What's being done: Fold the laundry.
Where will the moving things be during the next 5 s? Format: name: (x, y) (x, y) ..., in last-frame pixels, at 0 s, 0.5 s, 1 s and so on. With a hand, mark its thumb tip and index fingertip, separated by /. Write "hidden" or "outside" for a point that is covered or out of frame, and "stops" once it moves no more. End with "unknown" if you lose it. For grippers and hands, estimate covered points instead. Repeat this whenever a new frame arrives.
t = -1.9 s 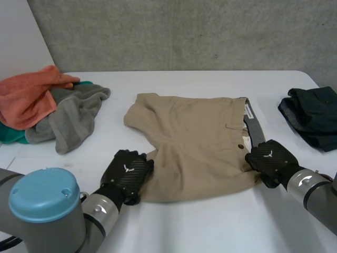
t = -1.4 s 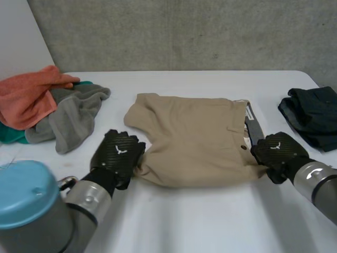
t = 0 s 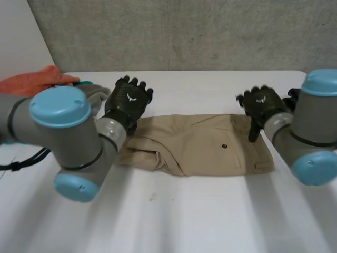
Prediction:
tan shorts: (195, 145) (195, 145) (195, 145) (204, 147) (206, 151) (190, 152) (187, 152) (182, 153) (188, 145) (237, 101) (287, 57)
left robot hand: (133, 132)/(151, 91) (128, 137)/(143, 104) (124, 143)/(136, 118) (120, 140)/(131, 112) (117, 127)/(130, 85) (142, 132)/(156, 87) (186, 144)/(207, 99) (195, 139)/(231, 90) (201, 134)/(250, 79) (200, 121)/(250, 63) (199, 109)/(250, 47)
right robot hand: (252, 140)/(239, 98) (254, 153)/(241, 114) (255, 166)/(244, 131) (270, 162)/(260, 134) (235, 149)/(225, 128) (182, 149)/(172, 118) (223, 148)/(211, 101) (211, 174)/(195, 126) (210, 182)/(192, 136) (255, 122)/(245, 85) (300, 62)/(298, 34)

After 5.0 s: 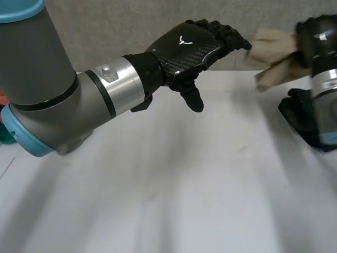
tan shorts: (287, 57) (300, 74) (314, 90) (319, 97) stops
orange towel: (31, 96) (31, 96) (31, 96) (31, 96) (34, 92) (116, 82) (175, 110) (182, 155) (173, 86) (174, 22) (169, 96)
left robot hand: (199, 109)/(250, 47) (207, 116)/(261, 51) (214, 122)/(273, 55) (121, 100)/(154, 44) (46, 84)/(54, 55) (102, 80)/(108, 55) (141, 108)/(151, 72) (132, 154)/(141, 110) (106, 68)/(111, 49) (92, 7)/(95, 0) (113, 109)/(121, 77)
right robot hand: (300, 62)/(298, 34) outside outside (251, 131)/(227, 83) (253, 147)/(228, 102) (266, 152)/(243, 107) (260, 150)/(241, 107) (230, 158)/(215, 123) (250, 72)/(240, 55) (263, 9)/(258, 0) (253, 105)/(243, 84)

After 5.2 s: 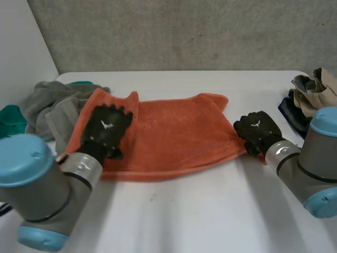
orange towel: (163, 137) (165, 135) (165, 134) (177, 134) (204, 110) (219, 69) (216, 82) (212, 104) (188, 122) (177, 70) (176, 88)
left robot hand: (120, 157)/(131, 115) (95, 186)/(106, 158) (96, 171)/(103, 153) (85, 152)/(94, 129) (72, 88)/(80, 73) (86, 39)/(91, 25) (139, 118)/(144, 81) (142, 128)/(146, 109) (101, 116)/(109, 91) (95, 64)/(98, 38) (93, 104)/(98, 78)
right robot hand: (249, 150)/(236, 126) (259, 142)/(249, 120) (260, 145)/(249, 123) (273, 140)/(258, 119) (298, 84)/(281, 70) (290, 14)/(280, 4) (256, 34)/(246, 9) (269, 47)/(261, 22) (264, 103)/(254, 79) (262, 54)/(256, 28) (258, 102)/(251, 74)

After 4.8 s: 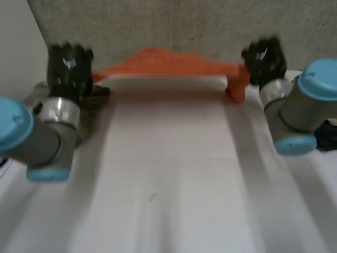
orange towel: (171, 67) (182, 118) (181, 116) (183, 119) (193, 141) (200, 150) (200, 151) (199, 152) (191, 153) (182, 155) (180, 156)
left robot hand: (88, 87)/(92, 61) (99, 129)/(106, 103) (99, 123)/(106, 96) (96, 132)/(105, 106) (103, 136)/(113, 114) (120, 124)/(129, 107) (128, 116)/(142, 87) (126, 134)/(144, 95) (111, 134)/(127, 90) (94, 128)/(106, 80) (133, 140)/(152, 93)
right robot hand: (252, 79)/(244, 55) (267, 136)/(262, 103) (266, 139)/(257, 115) (280, 135)/(269, 114) (289, 138)/(276, 119) (288, 135)/(278, 118) (294, 139)/(282, 105) (303, 170)/(293, 147) (242, 169)/(230, 151) (163, 159)/(148, 142) (204, 165)/(185, 125)

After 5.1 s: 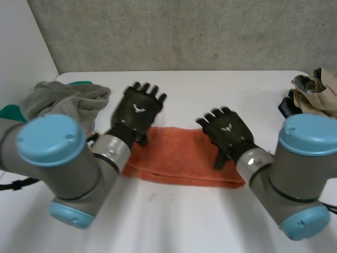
orange towel: (180, 157) (200, 155) (178, 161) (178, 161) (178, 161) (177, 161) (176, 160) (174, 154) (174, 146) (181, 130) (213, 117)
left robot hand: (143, 143)/(164, 96) (136, 137)/(155, 90) (112, 127)/(123, 74) (166, 165)/(176, 114) (151, 169)/(159, 122) (174, 154)/(200, 104) (192, 142)/(233, 90) (189, 140)/(232, 91) (185, 137)/(229, 90) (180, 131)/(220, 78) (179, 127)/(217, 71)
right robot hand: (218, 167)/(198, 121) (261, 150)/(247, 125) (174, 182)/(141, 148) (202, 161)/(187, 115) (213, 167)/(195, 125) (201, 180)/(181, 139) (191, 188)/(170, 150) (189, 179)/(168, 143) (188, 166)/(169, 134) (196, 142)/(179, 113) outside

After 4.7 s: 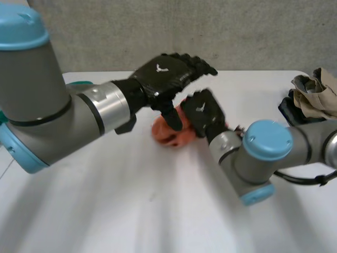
tan shorts: (319, 97) (319, 101) (318, 105) (318, 109) (318, 109) (318, 109) (318, 109) (318, 109) (318, 109) (318, 109) hidden
orange towel: (184, 124) (232, 112) (281, 99) (319, 90) stops
gray towel: (63, 113) (63, 113) (63, 113) (63, 113) (64, 111) (64, 110) (96, 120) (175, 145) (175, 145) (174, 145) (171, 128)
left robot hand: (179, 128)/(216, 73) (179, 126)/(218, 70) (180, 125)/(219, 66) (171, 121)/(209, 63) (125, 109)/(150, 65) (79, 97)/(92, 67) (88, 104)/(97, 76) (181, 141)/(197, 95) (112, 165)/(126, 124) (126, 157)/(137, 128) (90, 85)/(94, 63)
right robot hand: (199, 133)/(183, 104) outside outside outside outside outside (259, 159)/(235, 116) (274, 148)/(255, 103) (224, 173)/(212, 126) (199, 152)/(184, 116) (261, 98)/(247, 72)

